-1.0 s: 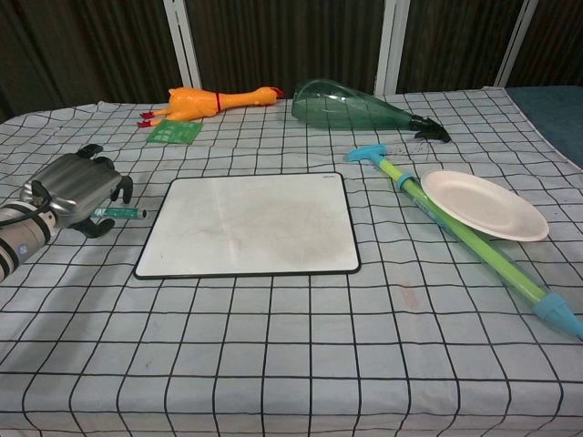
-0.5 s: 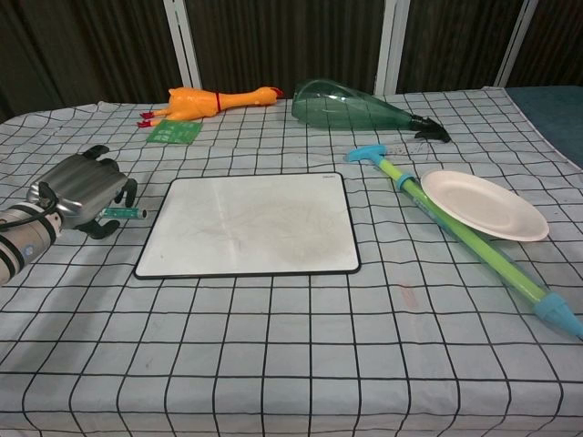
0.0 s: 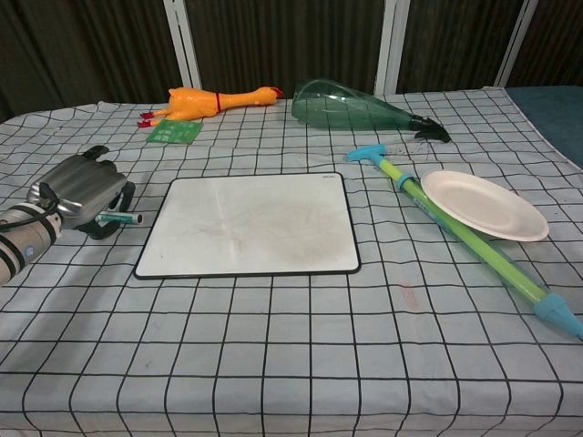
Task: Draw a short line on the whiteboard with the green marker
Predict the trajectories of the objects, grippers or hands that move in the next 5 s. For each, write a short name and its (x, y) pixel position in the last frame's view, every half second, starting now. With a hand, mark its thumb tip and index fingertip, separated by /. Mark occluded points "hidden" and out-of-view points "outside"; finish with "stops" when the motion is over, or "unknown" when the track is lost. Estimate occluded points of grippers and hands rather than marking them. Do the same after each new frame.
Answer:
green marker: (109, 217) (112, 216) (122, 183) (144, 141) (199, 152) (238, 162) (250, 179) (242, 188) (237, 189) (224, 194) (210, 196)
five-fingered robot hand: (117, 224)/(122, 209) (118, 222)/(122, 208) (128, 187)/(129, 172) (143, 137)/(137, 127) (195, 142)/(188, 135) (238, 153)/(230, 150) (251, 171)/(245, 167) (244, 180)/(238, 175) (240, 182)/(232, 178) (229, 188)/(224, 181) (217, 189)/(211, 182)

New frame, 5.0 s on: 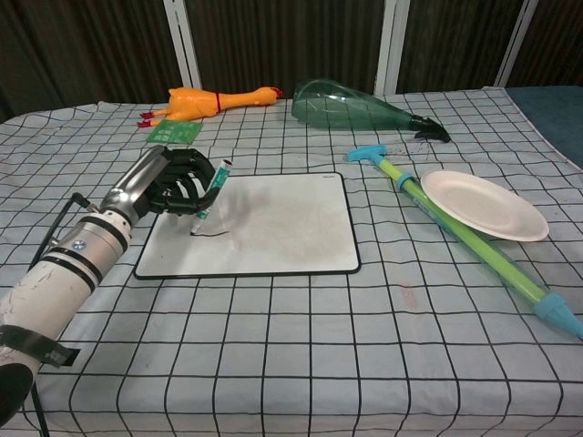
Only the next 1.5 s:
green marker: (210, 196) (202, 188) (167, 168) (92, 209)
five-fingered robot hand: (217, 189)/(211, 182) (208, 182)/(203, 175) (172, 167)/(169, 157) (99, 213)/(101, 198)

